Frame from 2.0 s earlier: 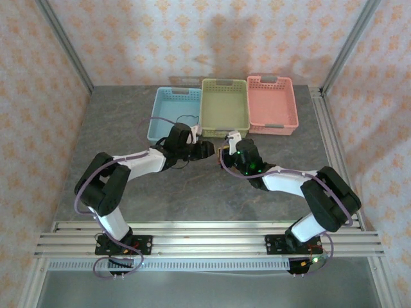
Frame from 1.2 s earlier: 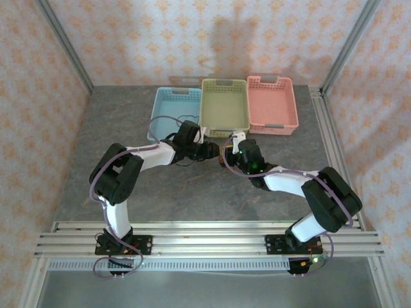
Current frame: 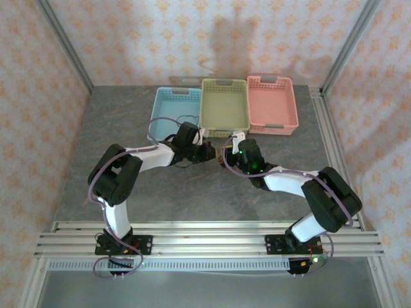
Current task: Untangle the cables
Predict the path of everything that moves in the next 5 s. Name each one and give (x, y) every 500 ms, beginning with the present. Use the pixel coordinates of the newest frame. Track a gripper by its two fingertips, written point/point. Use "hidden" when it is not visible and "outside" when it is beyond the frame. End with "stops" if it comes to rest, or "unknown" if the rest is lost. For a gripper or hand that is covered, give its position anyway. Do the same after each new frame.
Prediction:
black cable: (222, 162) (222, 162) (222, 162) (222, 162) (221, 162) (220, 162) (218, 162) (216, 163) (213, 164) (215, 163) (223, 160)
orange cable: (220, 155) (219, 156) (219, 156) (218, 155) (216, 154) (215, 154) (213, 153) (210, 153) (206, 153) (206, 152) (211, 150)
robot's left gripper: (216, 155)/(216, 155) (214, 153)/(214, 153) (212, 152)/(212, 152) (209, 151)/(209, 151) (207, 149)/(207, 149) (206, 148)/(206, 148) (203, 147)/(203, 147) (193, 144)/(193, 144) (191, 144)/(191, 144) (187, 143)/(187, 143) (179, 141)/(179, 141)
robot's right gripper: (224, 148)/(224, 148) (225, 147)/(225, 147) (225, 148)/(235, 146) (226, 147)/(232, 146) (220, 150)/(226, 149) (217, 153)/(225, 152) (213, 155)/(222, 152) (213, 157)/(220, 154) (209, 160)/(213, 158) (220, 156)/(220, 156) (242, 148)/(242, 148)

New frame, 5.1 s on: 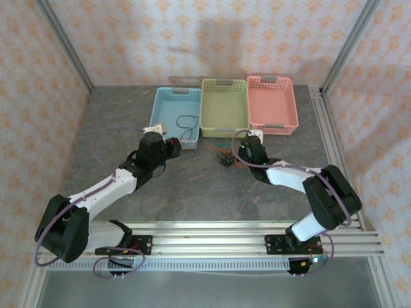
orange cable: (231, 158) (225, 158) (224, 156) (227, 156) (234, 159) (239, 160) (239, 158) (233, 158) (230, 161) (230, 163) (234, 161)
black cable: (225, 159) (215, 161) (211, 162) stops
green cable: (223, 153) (215, 155) (211, 155) (211, 155) (212, 157) (213, 160) stops
orange cable: (213, 150) (205, 151) (204, 154) (207, 156) (211, 158) (214, 160) stops
robot's left gripper: (179, 141)/(179, 141) (172, 141)/(172, 141) (185, 146)/(186, 146) (183, 147)/(195, 145) (205, 144)/(218, 147) (219, 152)/(230, 157) (216, 151)/(225, 154) (219, 153)/(220, 154) (219, 150)/(219, 150) stops
robot's right gripper: (247, 148)/(247, 148) (263, 144)/(263, 144) (238, 142)/(238, 142) (243, 141)/(243, 141) (288, 142)/(288, 142) (292, 146)/(292, 146) (283, 143)/(288, 146) (250, 140)/(257, 141) (235, 143)/(241, 144) (232, 151)/(239, 152) (244, 151)/(244, 151)

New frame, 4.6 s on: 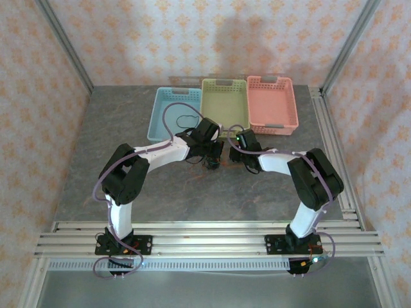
orange cable: (230, 163) (235, 160) (240, 157) (245, 155) (243, 158) (240, 163) (239, 163) (238, 162) (242, 157) (250, 151) (266, 144)
robot's left gripper: (220, 150)/(220, 150) (216, 149)/(223, 150) (213, 149)/(225, 151) (211, 150)/(222, 152) (216, 151)/(217, 152) stops
robot's right gripper: (233, 152)/(238, 153) (248, 148)/(248, 148) (270, 144)/(270, 144) (290, 148)/(290, 148) (280, 143)/(288, 148) (239, 140)/(247, 141) (232, 150)/(240, 151) (232, 153)/(234, 153) (246, 148)/(246, 148) (267, 146)/(267, 146) (285, 147)/(285, 147)

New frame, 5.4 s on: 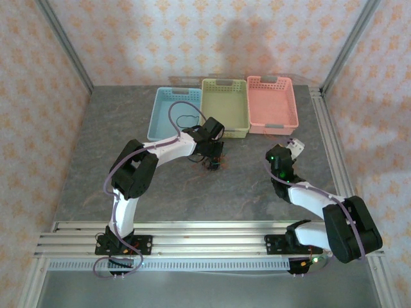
orange cable: (270, 137) (266, 141) (256, 33) (230, 105) (224, 110) stops
robot's left gripper: (216, 151)/(216, 151) (215, 152)/(215, 152) (215, 152)/(215, 152) (215, 152)/(215, 152) (215, 152)/(215, 152) (215, 150)/(215, 150) (215, 148)/(215, 148) (215, 148)/(215, 148) (213, 148)/(214, 148) (207, 145)/(215, 146) (203, 147)/(214, 148)
robot's right gripper: (280, 146)/(280, 146) (274, 140)/(274, 140) (264, 48)/(264, 48) (228, 79)/(228, 79) (234, 94)/(243, 96) (241, 139)/(246, 139) (226, 138)/(232, 139) (220, 142)/(226, 143) (219, 145)/(222, 146) (224, 145)/(224, 145) (229, 143)/(229, 143)

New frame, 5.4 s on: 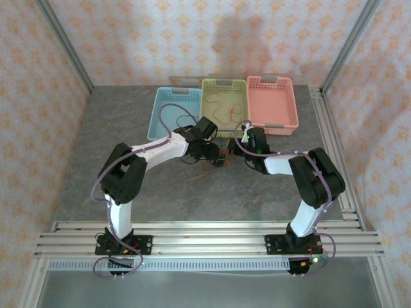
black cable: (217, 161) (218, 160) (220, 159) (223, 158) (224, 158) (227, 158) (230, 158) (233, 153) (237, 158) (238, 158) (229, 156)
green cable: (221, 155) (222, 152) (226, 152) (236, 151) (242, 152) (245, 153) (247, 154) (252, 149) (263, 155) stops
orange cable: (221, 158) (221, 158) (224, 158) (228, 157) (231, 157) (234, 157) (236, 157) (245, 151) (247, 156) (248, 158) (239, 157)
robot's left gripper: (206, 155)/(215, 155) (208, 159)/(214, 159) (209, 161)/(209, 161) (206, 158)/(206, 158) (199, 155)/(199, 155) stops
robot's right gripper: (229, 143)/(229, 143) (229, 143)/(229, 143) (233, 142)/(233, 142) (257, 141)/(257, 141) (275, 142)/(275, 142) (286, 145)/(286, 145) (283, 143)/(283, 143) (304, 133)/(304, 133) (314, 141)/(314, 141) (306, 142)/(306, 142) (282, 133)/(289, 139)

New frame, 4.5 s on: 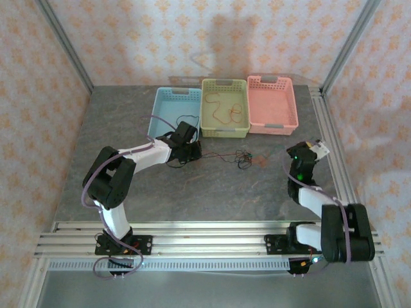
black cable: (238, 158) (229, 156) (229, 156) (229, 156) (229, 156) (227, 156) (222, 157) (217, 159) stops
green cable: (265, 154) (262, 155) (258, 155) (253, 155) (250, 155) hidden hidden hidden hidden hidden hidden
orange cable: (248, 158) (239, 157) (238, 157) (237, 157) (236, 157) (233, 157) (225, 158) (217, 159) stops
robot's left gripper: (199, 155)/(199, 155) (198, 155)/(198, 155) (198, 155)/(198, 155) (198, 155)/(198, 155) (198, 155)/(198, 155) (198, 155)/(198, 155) (198, 152)/(203, 151) (206, 153)/(219, 150) (213, 154)/(222, 152) (219, 153)/(219, 153) (217, 153)/(217, 153)
robot's right gripper: (306, 142)/(306, 142) (282, 133)/(289, 139) (265, 131)/(271, 134) (244, 139)/(249, 138) (240, 147)/(247, 147) (238, 154)/(239, 154) (231, 154)/(231, 154) (225, 158)/(225, 158) (221, 158)/(221, 158) (220, 159)/(221, 159) (220, 160)/(224, 157)

